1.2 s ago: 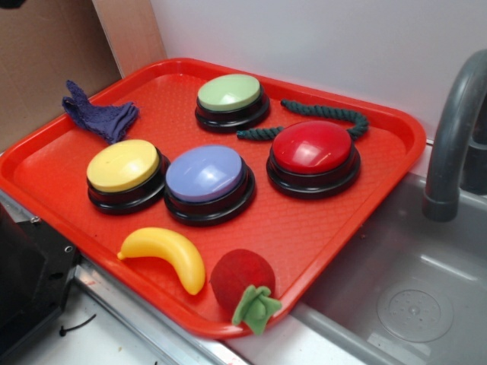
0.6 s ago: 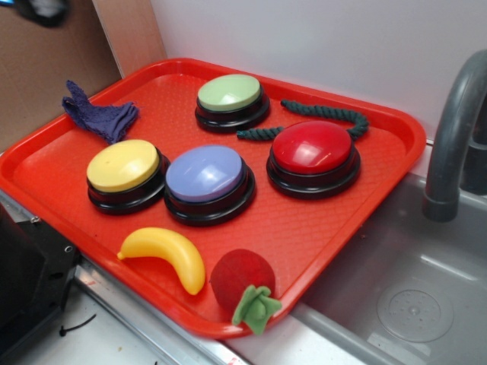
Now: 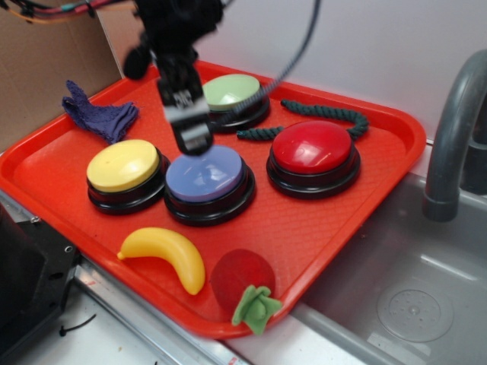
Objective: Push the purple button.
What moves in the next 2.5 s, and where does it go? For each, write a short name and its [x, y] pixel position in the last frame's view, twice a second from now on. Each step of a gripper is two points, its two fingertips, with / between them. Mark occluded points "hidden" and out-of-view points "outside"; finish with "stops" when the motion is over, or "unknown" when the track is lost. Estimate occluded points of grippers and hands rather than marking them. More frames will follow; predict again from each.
robot's right gripper: [196, 105]/[209, 146] [230, 149]/[243, 184] [225, 141]/[233, 180] [210, 128]/[219, 166] [211, 109]/[217, 146] [218, 92]/[226, 131]

